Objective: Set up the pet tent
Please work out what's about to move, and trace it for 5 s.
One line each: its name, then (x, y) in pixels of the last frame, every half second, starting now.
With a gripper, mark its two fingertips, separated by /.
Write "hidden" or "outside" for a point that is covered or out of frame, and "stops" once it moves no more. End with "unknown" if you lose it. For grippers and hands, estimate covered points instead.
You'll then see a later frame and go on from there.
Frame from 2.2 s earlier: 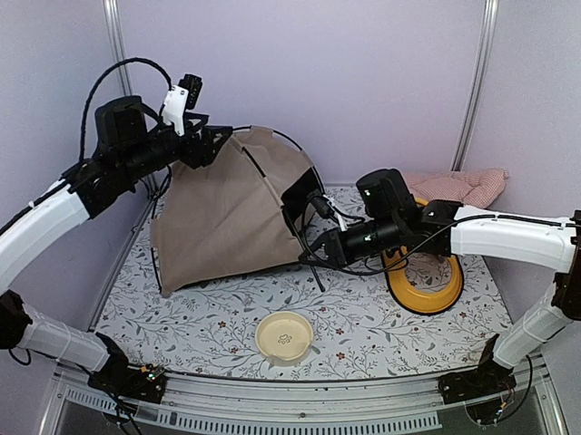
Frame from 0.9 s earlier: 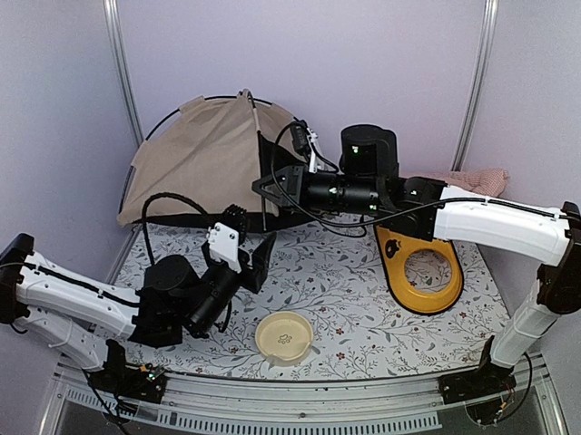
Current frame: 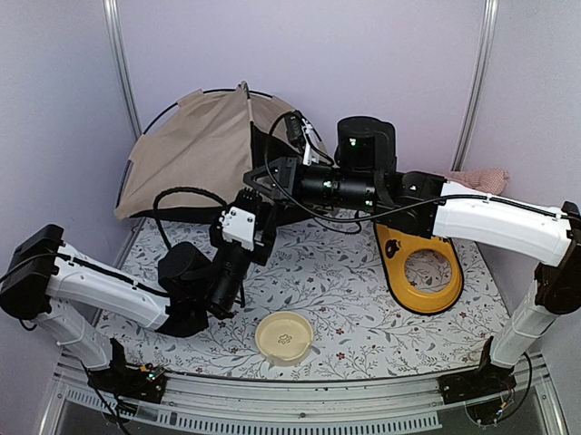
robot's left gripper: (245, 196)/(274, 207) (247, 195)/(278, 207) (245, 195)/(273, 205) (254, 201)/(254, 201) (256, 211)/(256, 211) (242, 209)/(264, 219) (241, 193)/(266, 203) (243, 192)/(263, 199) (242, 197)/(260, 203) (248, 198)/(249, 198) (247, 211)/(247, 211)
robot's right gripper: (246, 179)/(247, 179) (246, 176)/(248, 176) (247, 176)/(248, 177) (247, 175)/(248, 176) (248, 170)/(249, 170) (241, 171)/(242, 172) (234, 173)/(236, 173) (231, 176)/(232, 176) (229, 174)/(230, 174) (229, 175)/(231, 175) (236, 173)/(237, 174)

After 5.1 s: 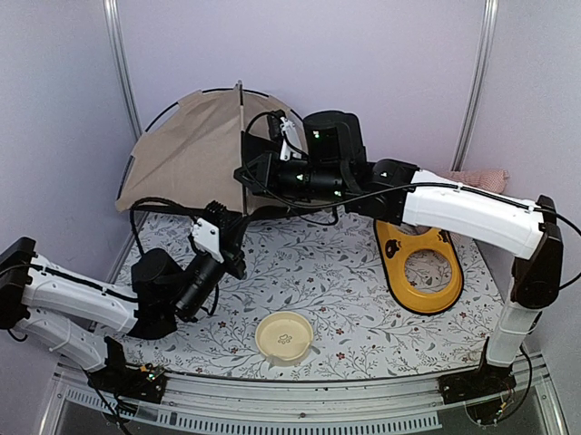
beige pet tent with black poles: (220, 155) (226, 154) (228, 154) (231, 156) (231, 155) (232, 156) (238, 167) (245, 189) (254, 220) (256, 228) (256, 228)
robot's left gripper: (248, 217)/(248, 217) (252, 239)/(253, 239) (248, 236)/(248, 236) (247, 232)/(247, 232) (246, 230)/(246, 230) (247, 227)/(247, 227) (246, 220)/(258, 227) (200, 178)/(225, 184) (186, 142)/(213, 144) (207, 138)/(228, 146) (238, 168)/(251, 177)
robot's right gripper: (239, 173)/(240, 174) (240, 163)/(242, 164) (240, 165)/(242, 165) (242, 175)/(243, 175) (243, 175)/(244, 175) (244, 180)/(246, 180) (248, 191)/(249, 191) (269, 236)/(270, 236) (303, 288)/(324, 279) (305, 265)/(335, 253) (303, 232)/(327, 223)

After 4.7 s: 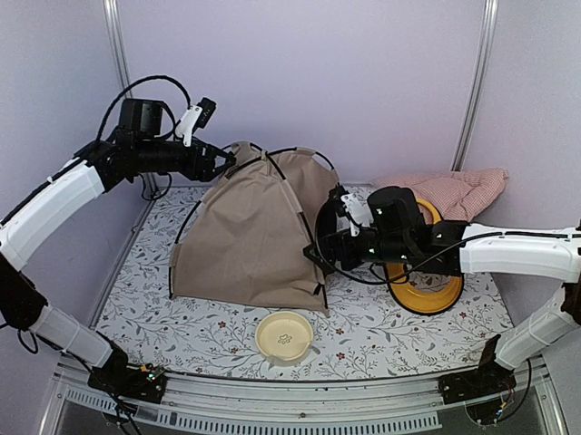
beige pet tent with black poles: (256, 228) (256, 229) (257, 231) (258, 230) (257, 226) (256, 224) (257, 224) (255, 225) (251, 226) (261, 224) (245, 194)
robot's left gripper: (218, 153)/(235, 162) (243, 172)/(252, 178) (253, 180)/(254, 181) (251, 179)/(254, 182) (231, 163)/(242, 169) (232, 163)/(243, 168) (236, 165)/(238, 166) (226, 164)/(227, 164) (220, 163)/(221, 163) (215, 159)/(216, 159) (201, 139)/(202, 139)
robot's right gripper: (305, 251)/(336, 240) (302, 226)/(318, 220) (288, 203)/(293, 201) (273, 182)/(279, 179) (282, 211)/(307, 199) (293, 211)/(309, 204) (293, 201)/(294, 201) (301, 217)/(302, 217) (306, 225)/(307, 225) (317, 201)/(318, 200) (316, 174)/(336, 170)

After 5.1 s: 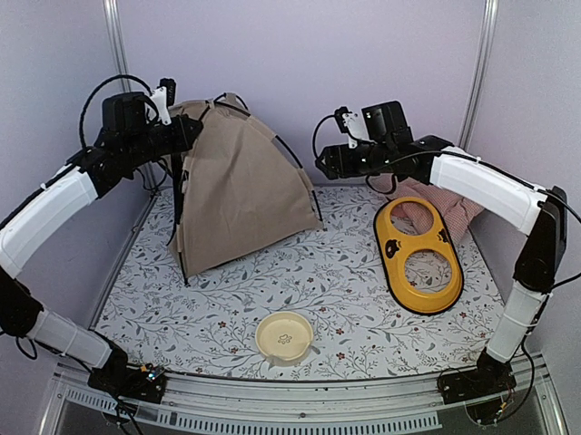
beige pet tent with black poles: (240, 186) (261, 165) (272, 156) (269, 176) (270, 192) (276, 193) (277, 192) (279, 192) (279, 191) (283, 191) (285, 194)
robot's left gripper: (200, 126)/(201, 126) (217, 100)/(218, 99) (231, 95)/(232, 95) (238, 105)/(241, 102) (201, 100)/(216, 94) (197, 157)/(212, 159) (208, 173)/(217, 176) (209, 174)/(219, 178) (208, 179)/(214, 182) (216, 210)/(219, 211) (237, 234)/(241, 235)
robot's right gripper: (314, 165)/(340, 161) (253, 183)/(291, 174) (248, 204)/(287, 193) (277, 210)/(278, 210) (321, 219)/(322, 218) (339, 203)/(341, 202) (349, 191)/(350, 190) (351, 190)/(352, 189) (353, 189)/(354, 187) (357, 177)/(358, 176) (359, 178)/(360, 177)

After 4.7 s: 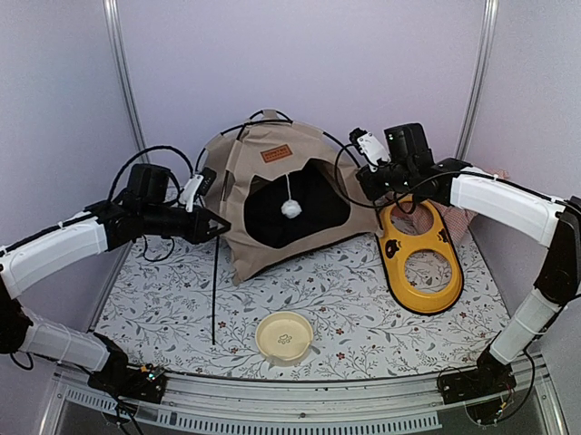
beige pet tent with black poles: (284, 194) (286, 194) (296, 185) (296, 179) (296, 178) (296, 177) (297, 178) (293, 172) (291, 170) stops
robot's left gripper: (227, 226)/(230, 227) (244, 234)/(245, 234) (256, 209)/(257, 209) (264, 192)/(265, 192) (265, 192)/(266, 192) (267, 190)/(268, 190) (261, 186)/(268, 185) (202, 181)/(214, 183) (227, 234)/(237, 238) (262, 230)/(273, 236) (267, 219)/(277, 224)
robot's right gripper: (357, 177)/(358, 176) (358, 176)/(362, 175) (343, 169)/(368, 164) (279, 244)/(293, 237) (259, 269)/(269, 268) (254, 263)/(258, 263) (251, 254)/(252, 254) (243, 230)/(244, 230) (234, 220)/(235, 220) (232, 213)/(233, 214) (232, 208)/(233, 209)

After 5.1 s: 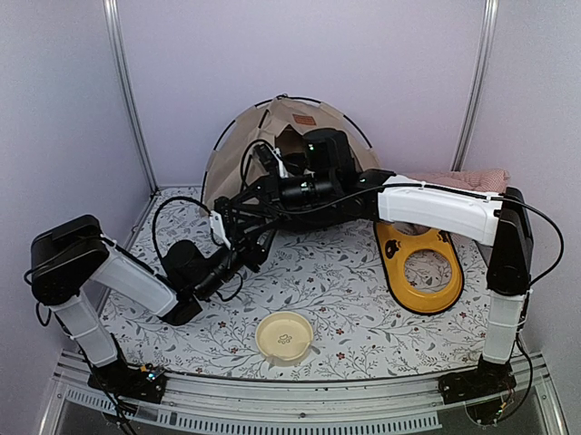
beige pet tent with black poles: (290, 167) (290, 166) (291, 168) (292, 173) (292, 175) (291, 176) (290, 176) (289, 175) (289, 175) (292, 177) (290, 181)
robot's left gripper: (267, 220)/(277, 224) (268, 213)/(274, 215) (271, 217)/(271, 217) (259, 252)/(259, 252) (252, 258)/(252, 258) (250, 261)/(251, 261) (250, 262)/(251, 263) (249, 262)/(250, 262) (249, 262)/(250, 262) (254, 266)/(254, 266) (255, 264)/(256, 264)
robot's right gripper: (231, 206)/(232, 207) (231, 203)/(232, 203) (235, 201)/(236, 202) (253, 194)/(254, 195) (255, 197)/(256, 197) (255, 197)/(256, 198) (254, 197)/(255, 197) (254, 195)/(255, 196) (254, 194)/(254, 195) (260, 201)/(261, 202) (261, 195)/(266, 199)

